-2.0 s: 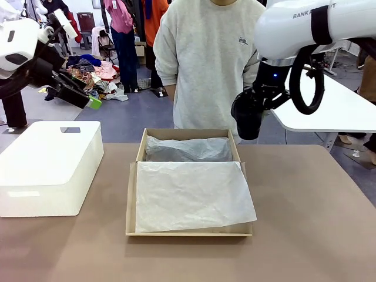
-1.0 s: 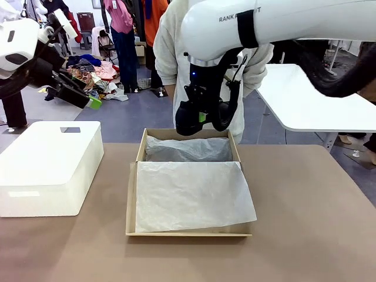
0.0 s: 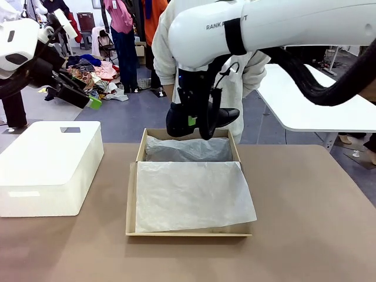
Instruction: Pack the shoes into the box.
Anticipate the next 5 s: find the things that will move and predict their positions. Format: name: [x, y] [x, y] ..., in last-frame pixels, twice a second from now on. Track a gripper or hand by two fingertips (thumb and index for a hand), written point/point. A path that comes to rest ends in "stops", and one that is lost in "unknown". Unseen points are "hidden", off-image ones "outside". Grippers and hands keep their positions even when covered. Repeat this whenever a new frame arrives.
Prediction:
black leather shoe: [200, 119] [192, 126] [190, 131] [188, 137] [187, 142] [188, 148] [188, 152] [187, 158] [186, 162] stops
robot's right gripper: [192, 124]/[191, 123] [178, 131]/[177, 130] [175, 137]/[175, 136] [172, 143]/[172, 143] [170, 148]/[170, 147] [172, 156]/[172, 155] [171, 160]/[171, 160] [171, 160]/[170, 152] [173, 151]/[171, 135] [174, 148]/[172, 132] [177, 149]/[174, 132]

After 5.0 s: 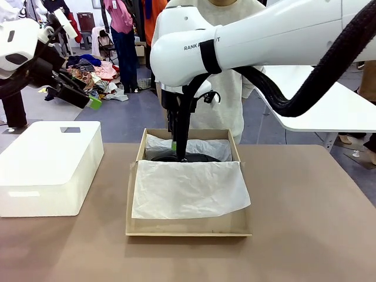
white tissue paper: [190, 189] [190, 189] [190, 189] [190, 189] [189, 188] [191, 181] [193, 148] [189, 141] [188, 148] [188, 152] [188, 152]
hand on the left: outside outside [177, 153]/[169, 163] [181, 159]/[173, 164] [171, 163]/[162, 169] [148, 173]/[137, 181] [153, 129]/[154, 138] [154, 129]/[154, 136] [170, 122]/[169, 139] [176, 140]/[166, 145] [172, 128]/[165, 133]
hand on the right: outside outside outside outside outside [222, 123]/[229, 128] [214, 107]/[220, 113] [206, 119]/[205, 127] [195, 118]/[198, 137] [192, 122]/[203, 143] [222, 133]/[229, 144]
robot's right gripper: [177, 149]/[174, 132] [218, 130]/[200, 117] [262, 120]/[231, 116] [275, 121]/[244, 121] [274, 121]/[243, 121] [283, 117]/[252, 120] [309, 114]/[284, 123] [315, 115]/[300, 128] [305, 120]/[298, 133] [303, 124]/[296, 137] [303, 124]/[296, 137]

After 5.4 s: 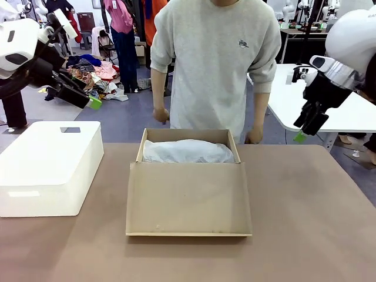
robot's right gripper: [297, 127]/[296, 141] [287, 131]/[294, 143] [283, 140]/[286, 144] [277, 146]/[277, 146] [269, 157]/[269, 157] [265, 166]/[265, 166] [266, 166]/[266, 166] [263, 172]/[263, 172] [254, 184]/[255, 184] [250, 192]/[250, 192] [247, 195]/[247, 195]

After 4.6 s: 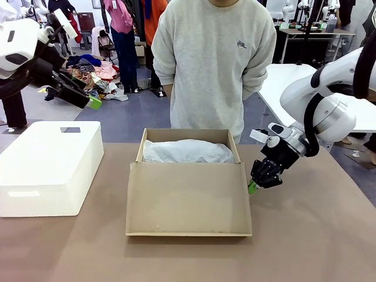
cardboard shoebox with hinged lid: [189, 183] [189, 183] [189, 183] [189, 182] [189, 180] [188, 161] [187, 147] [188, 141] [188, 149] [188, 157] [188, 159]
robot's right gripper: [249, 193]/[249, 193] [246, 196]/[246, 196] [241, 199]/[241, 199] [239, 195]/[239, 195] [237, 188]/[237, 188] [238, 173]/[238, 174] [239, 159]/[239, 159] [237, 142]/[238, 142] [234, 136]/[234, 136] [235, 137]/[235, 137] [235, 134]/[235, 134]

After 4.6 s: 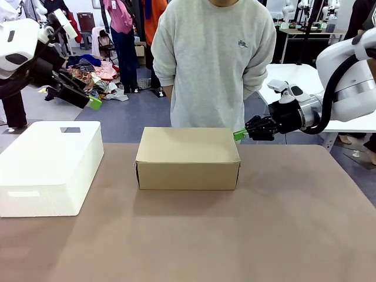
robot's left gripper: [99, 105]/[85, 88] [107, 108]/[93, 96] [119, 105]/[112, 101] [127, 108]/[123, 106] [144, 112]/[140, 111] [157, 120]/[153, 118] [158, 120]/[154, 119] [158, 121]/[158, 121] [160, 128]/[160, 128] [171, 122]/[171, 122] [181, 119]/[181, 119]
robot's right gripper: [235, 137]/[235, 137] [235, 132]/[235, 132] [238, 130]/[236, 134] [246, 129]/[239, 140] [256, 128]/[246, 142] [262, 123]/[249, 138] [262, 123]/[249, 139] [262, 122]/[249, 138] [269, 111]/[252, 127] [272, 109]/[255, 125] [272, 109]/[255, 125]

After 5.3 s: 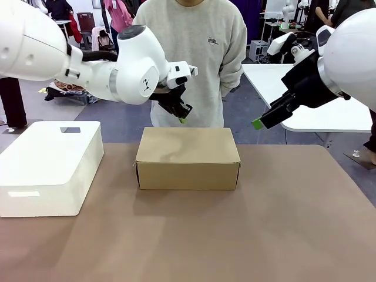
cardboard shoebox with hinged lid: [188, 159] [188, 159] [188, 159] [188, 159] [188, 159] [188, 159] [188, 159] [188, 159] [188, 159] [220, 143] [252, 127]
hand on the left: outside outside outside outside outside outside [148, 138]/[145, 145] [148, 133]/[144, 139] [145, 122]/[140, 130] [176, 116]/[177, 130] [207, 110]/[214, 130]
hand on the right: outside outside outside outside outside outside outside outside [231, 113]/[233, 118] [250, 103]/[256, 107] [269, 93]/[279, 97]
robot's left gripper: [186, 122]/[186, 122] [191, 133]/[191, 133] [190, 134]/[190, 134] [183, 117]/[183, 117] [181, 116]/[181, 116] [182, 116]/[182, 116] [179, 115]/[179, 115] [161, 121]/[152, 116] [145, 126]/[129, 113] [136, 124]/[118, 108] [133, 121]/[114, 104]

